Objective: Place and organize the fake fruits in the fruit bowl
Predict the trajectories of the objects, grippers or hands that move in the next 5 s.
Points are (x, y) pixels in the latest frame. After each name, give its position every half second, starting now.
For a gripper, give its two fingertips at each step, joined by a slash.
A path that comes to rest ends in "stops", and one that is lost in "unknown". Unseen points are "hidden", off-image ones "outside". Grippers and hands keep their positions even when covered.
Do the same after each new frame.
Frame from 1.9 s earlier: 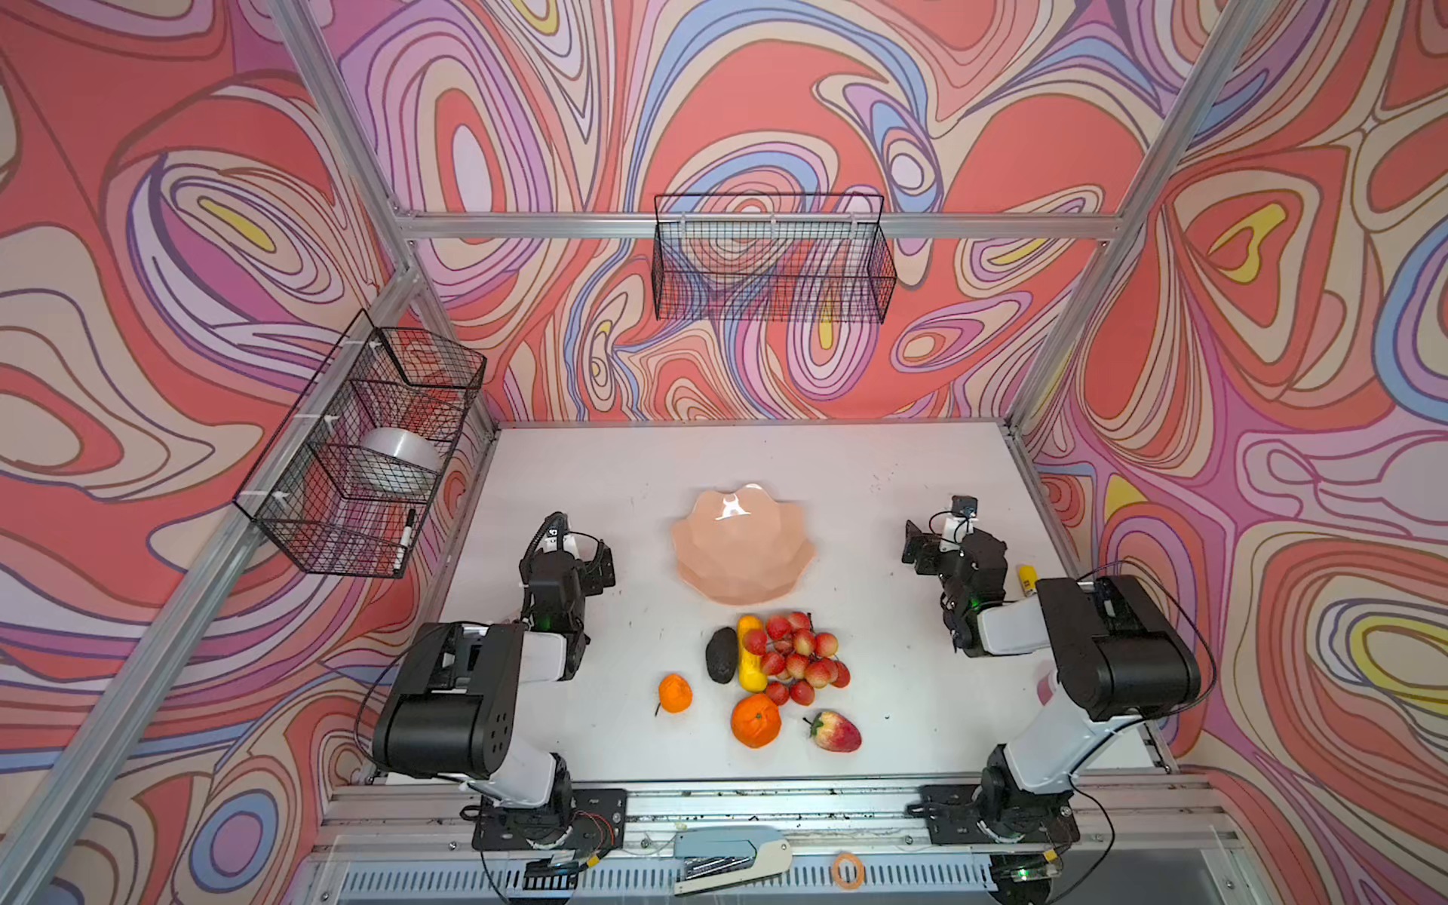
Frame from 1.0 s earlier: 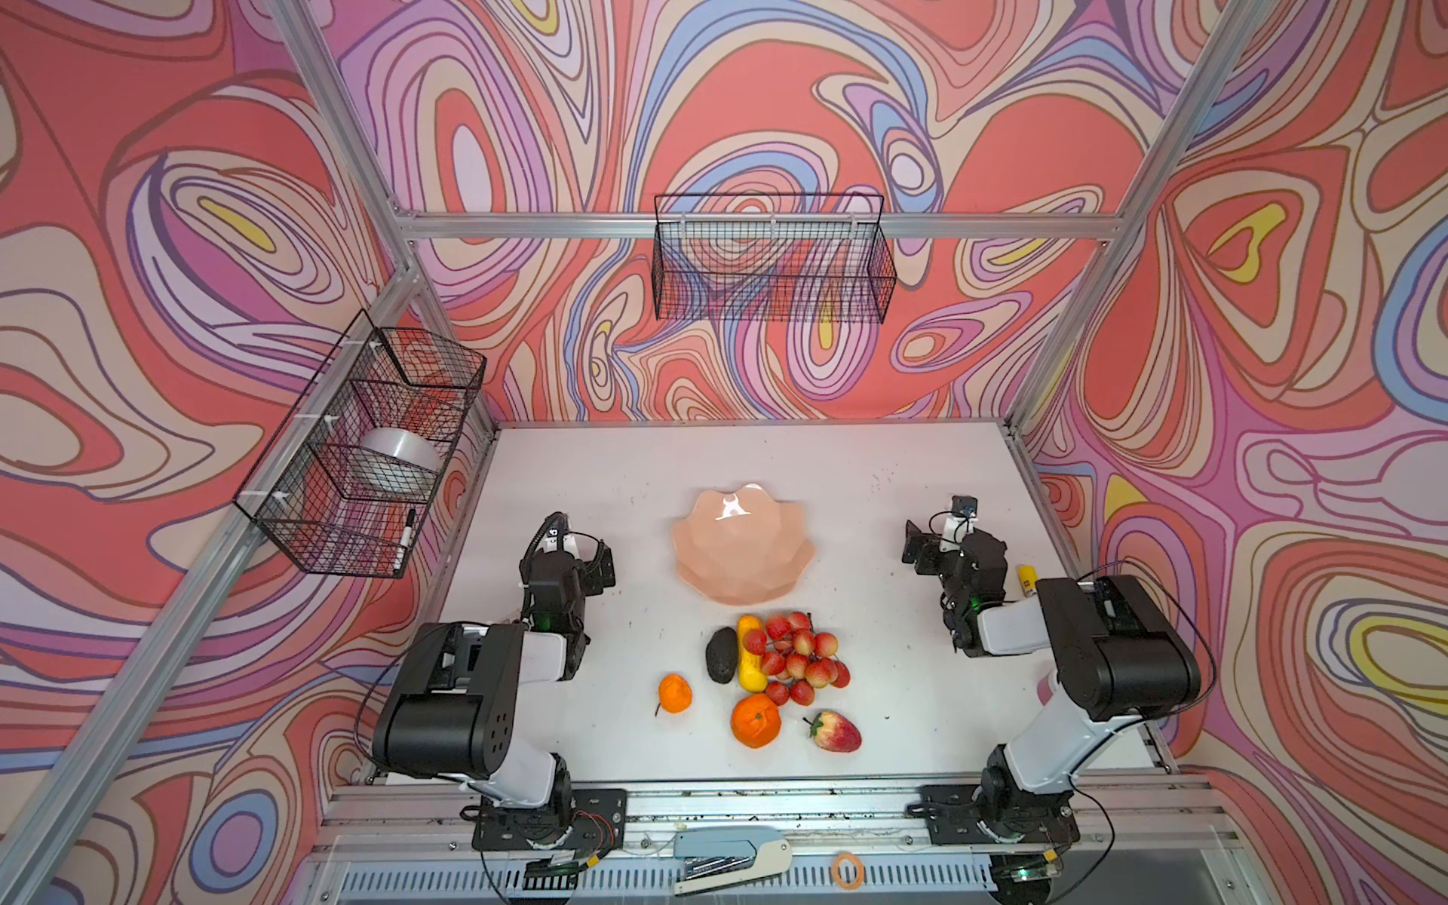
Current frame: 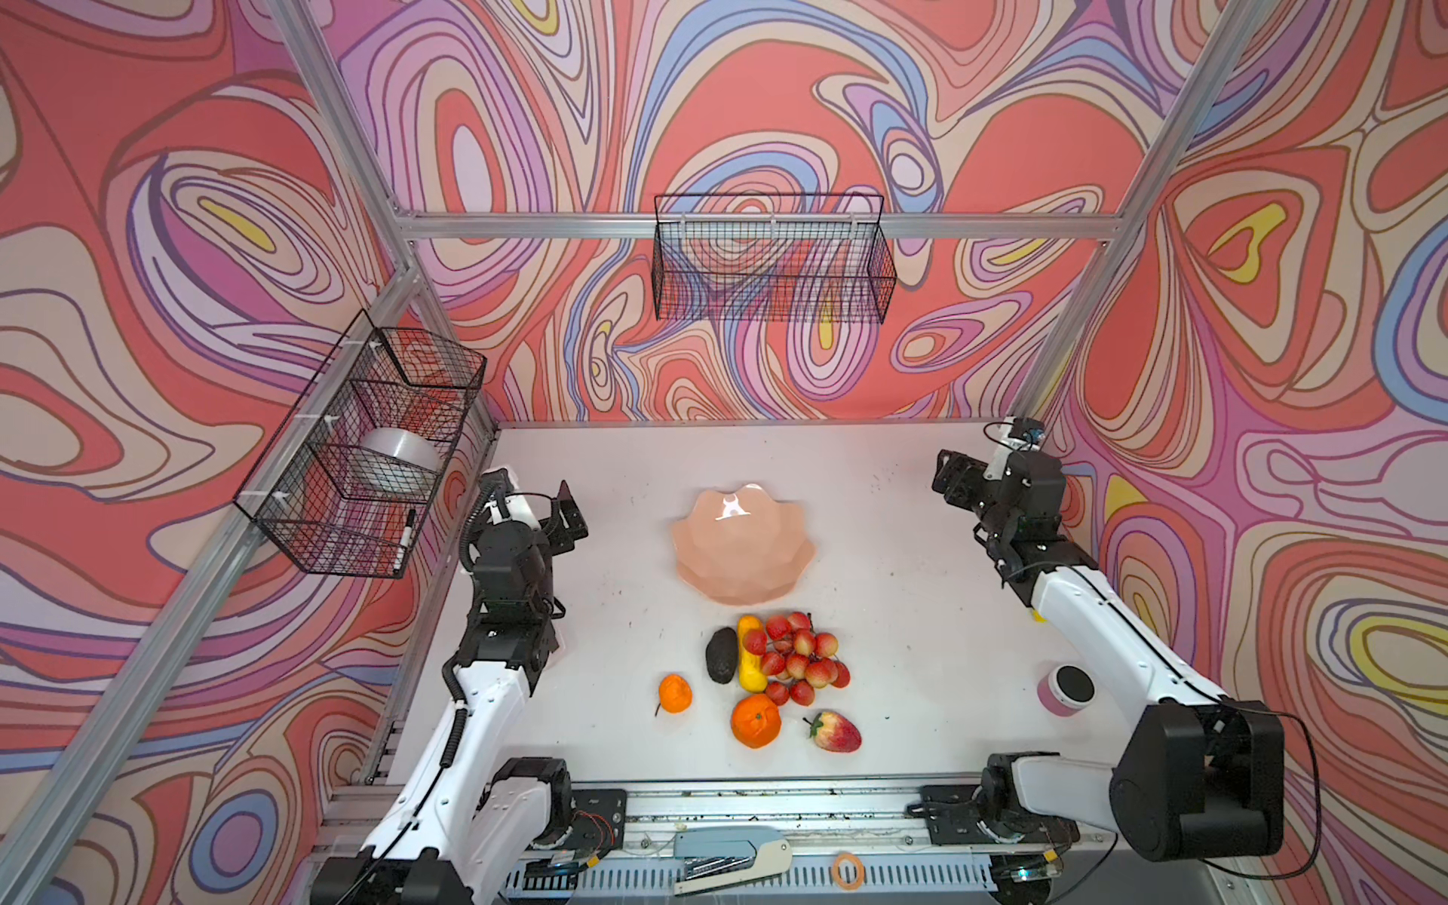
red strawberry: (833, 731) (833, 731) (833, 731) hidden hidden hidden hidden (744, 541) stops
robot's left gripper: (501, 502)/(564, 485) (501, 517)/(564, 499) (505, 520)/(567, 502) (506, 518)/(569, 500) (509, 519)/(571, 501) (518, 529)/(576, 509) (563, 600)/(608, 574) (599, 662)/(636, 632) (643, 699)/(677, 677) (666, 690)/(680, 681) (674, 553)/(692, 552)
robot's right gripper: (939, 454)/(985, 469) (832, 619)/(878, 623) (807, 720)/(860, 713) (817, 728)/(851, 723) (836, 647)/(865, 646) (743, 527)/(766, 523) (729, 536)/(751, 529) (716, 525)/(755, 516) (757, 451)/(806, 448) (769, 483)/(817, 480) (804, 478)/(853, 482)

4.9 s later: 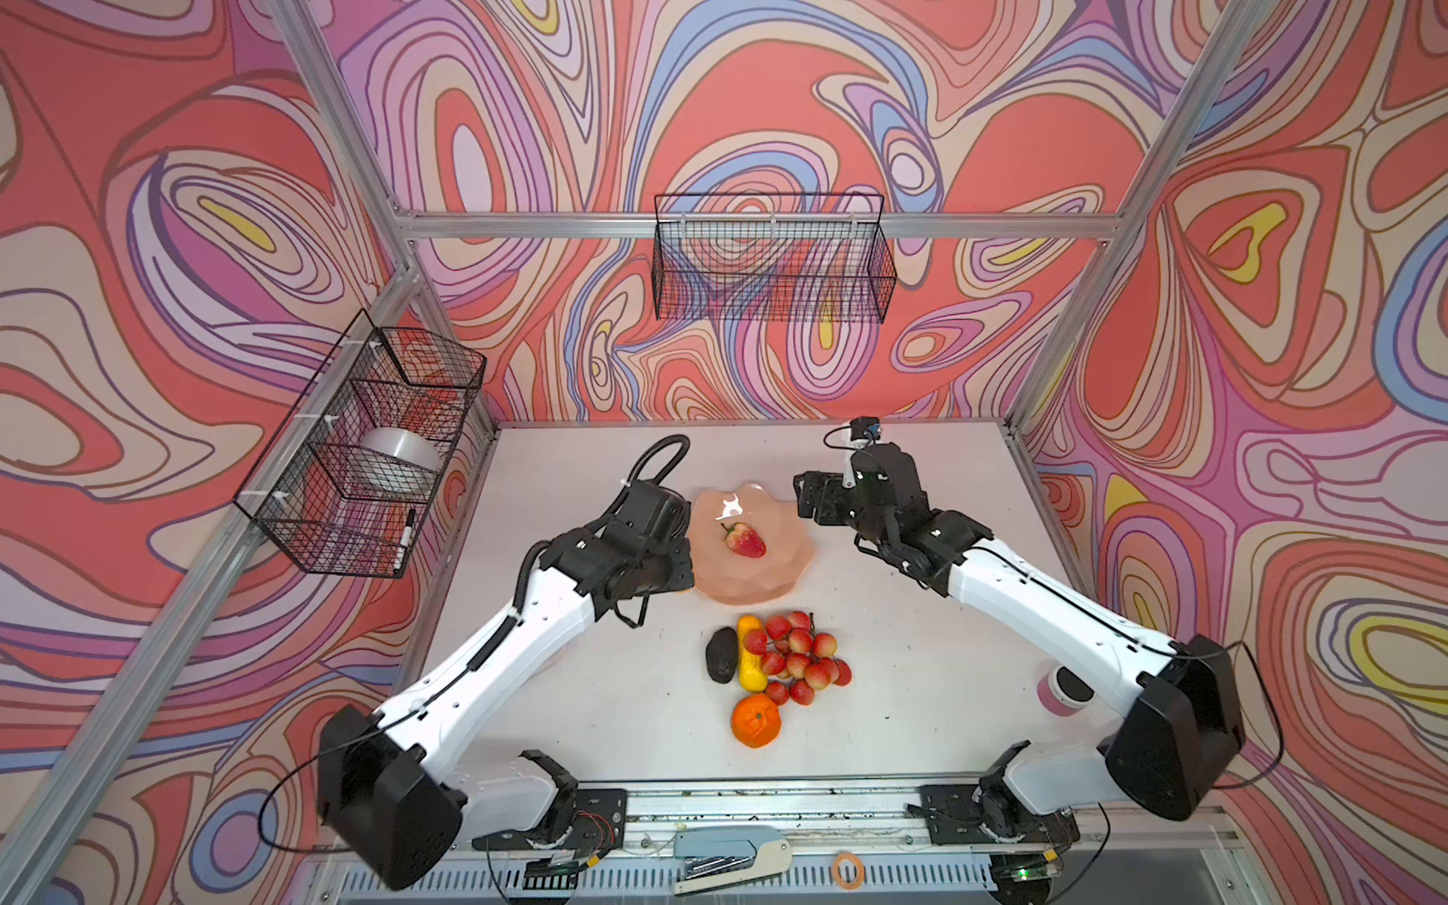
large orange: (756, 719) (756, 719) (756, 719) (756, 719) (756, 719) (755, 720) (752, 718) (753, 595) (742, 548) (737, 560) (736, 561)
robot's left gripper: (669, 569)/(686, 566) (699, 529)/(715, 533) (708, 536)/(729, 545) (708, 507)/(745, 517) (578, 511)/(627, 492) (552, 538)/(599, 510) (550, 543)/(596, 515) (549, 552)/(594, 523) (564, 584)/(601, 555) (598, 620)/(629, 591) (650, 637)/(686, 617)
robot's right gripper: (795, 480)/(844, 482) (844, 506)/(891, 516) (849, 518)/(897, 529) (848, 527)/(896, 535) (749, 653)/(798, 639) (734, 715)/(783, 695) (731, 713)/(761, 701) (732, 562)/(762, 556) (722, 547)/(748, 541) (724, 557)/(749, 552) (729, 526)/(773, 520)

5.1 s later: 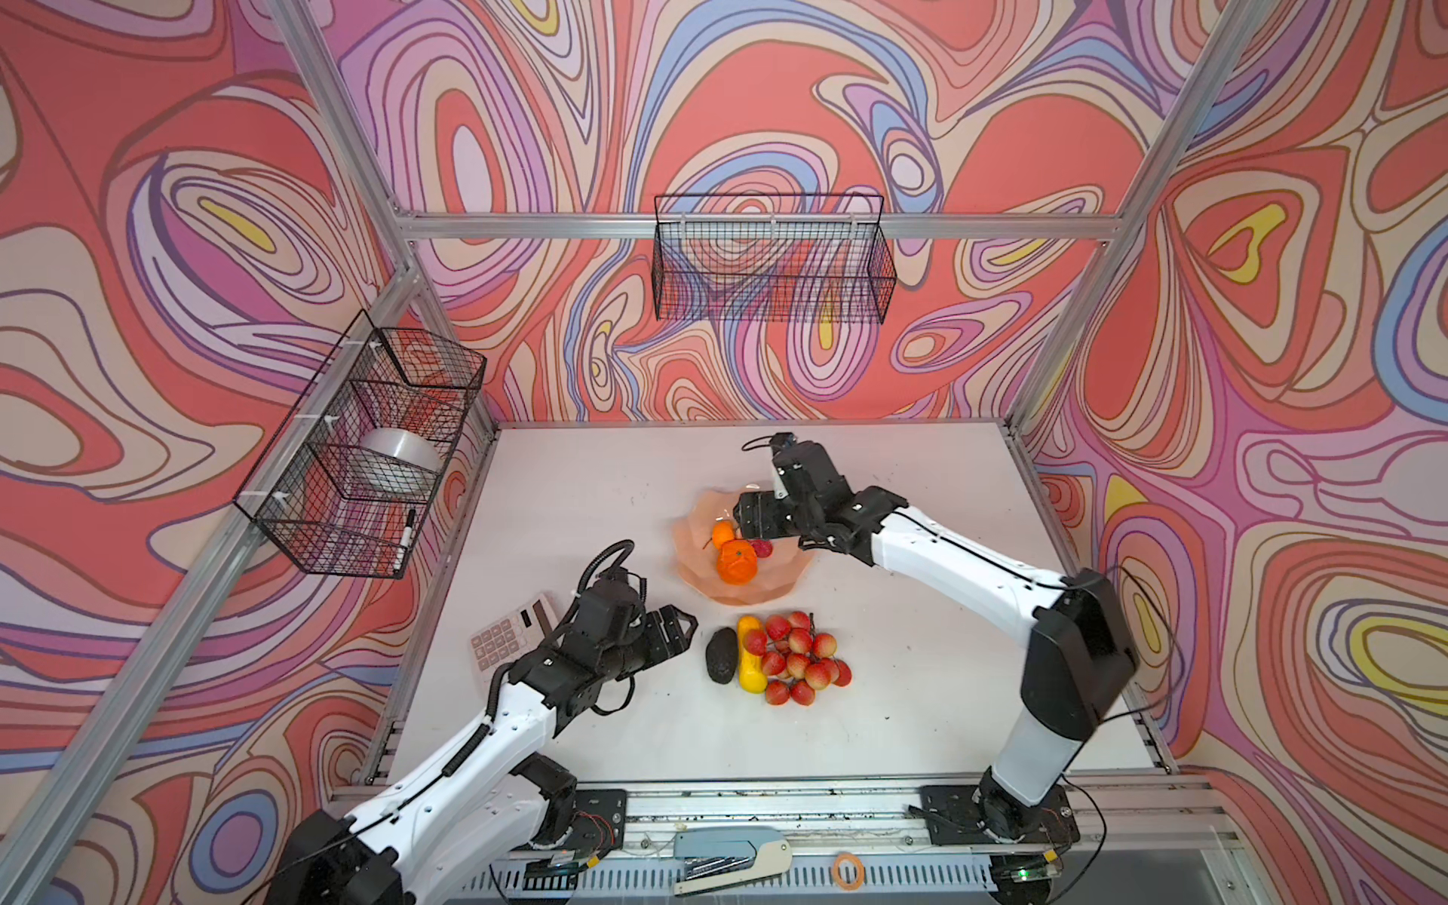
dark avocado: (722, 654) (722, 654) (717, 654) (708, 607) (701, 554) (711, 560) stops
robot's left gripper: (658, 641)/(694, 623) (686, 662)/(726, 652) (707, 650)/(730, 644) (694, 610)/(713, 609) (692, 548)/(710, 547) (688, 552)/(720, 550) (663, 549)/(701, 543) (692, 656)/(730, 656) (718, 662)/(753, 662) (742, 659)/(759, 659) (724, 661)/(734, 662)
robot's right gripper: (735, 511)/(781, 507) (770, 501)/(817, 502) (776, 499)/(824, 501) (779, 495)/(828, 497) (802, 492)/(852, 498) (813, 496)/(863, 504) (815, 496)/(866, 502) (801, 488)/(851, 495) (807, 491)/(857, 498) stops

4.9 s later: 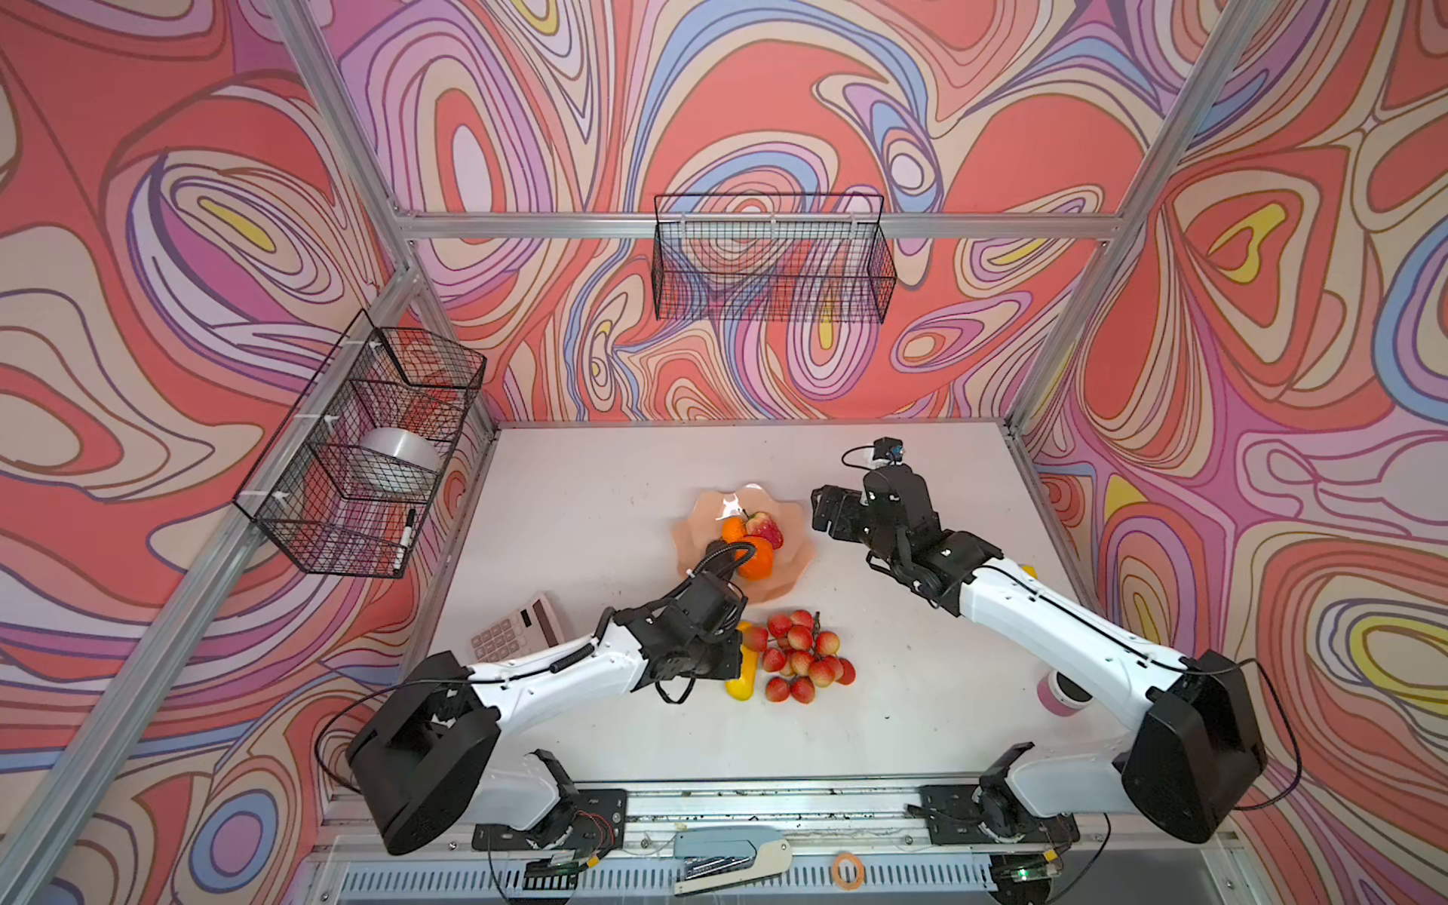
long yellow fruit: (742, 663) (740, 664) (738, 664) (708, 643) (734, 569) (787, 536) (779, 556) stops
bunch of red grapes: (799, 656) (799, 656) (799, 656) (799, 656) (799, 656) (799, 656) (799, 656) (799, 656) (800, 657) (800, 652) (826, 623)
robot's left gripper: (734, 660)/(740, 660) (711, 665)/(747, 668) (728, 667)/(752, 671) (690, 672)/(703, 674) (725, 548)/(738, 553) (775, 533)/(786, 540) (763, 542)/(787, 559) (683, 460)/(733, 473) (578, 498)/(632, 495) (593, 508)/(644, 506) (593, 508)/(643, 505)
robot's right gripper: (814, 493)/(864, 502) (812, 491)/(861, 500) (814, 490)/(862, 500) (813, 491)/(862, 501) (831, 497)/(878, 511) (861, 497)/(907, 516) (857, 508)/(901, 527) (796, 604)/(842, 610) (780, 654)/(828, 655) (787, 647)/(809, 647) (816, 618)/(836, 620)

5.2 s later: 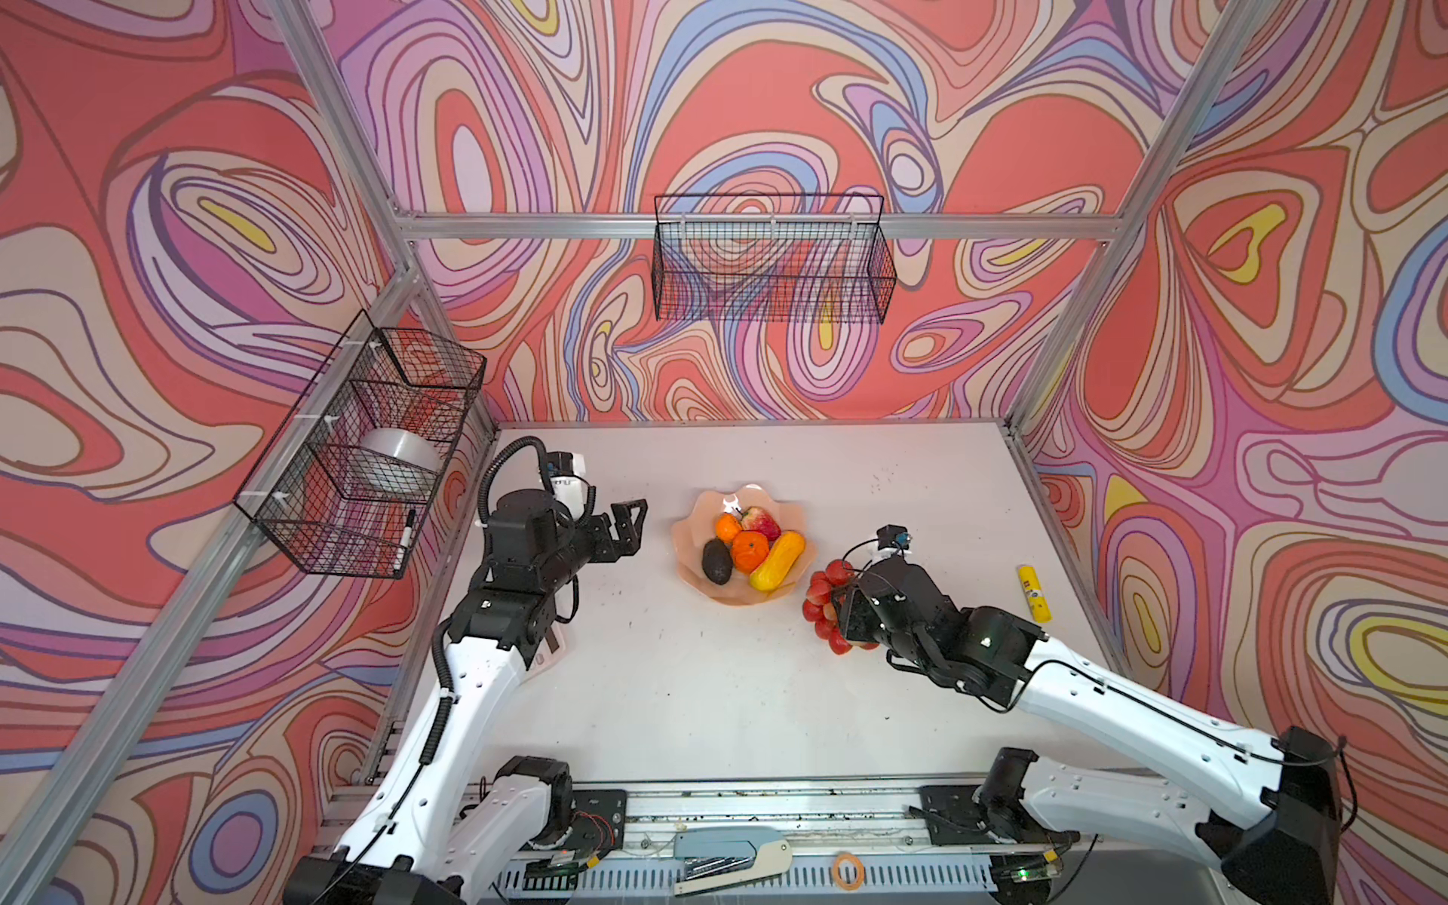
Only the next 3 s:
bunch of red grapes: (844, 606) (787, 533) (756, 525) stops
robot's left gripper: (594, 507)/(643, 504) (594, 507)/(643, 504) (592, 507)/(642, 504) (592, 507)/(641, 504) (575, 519)/(627, 504) (535, 575)/(591, 563) (544, 556)/(599, 549)
robot's right gripper: (834, 594)/(854, 597) (780, 518)/(800, 518) (738, 514)/(758, 513) (727, 506)/(772, 507) (868, 466)/(921, 474) (929, 534)/(983, 547) (918, 527)/(969, 534)

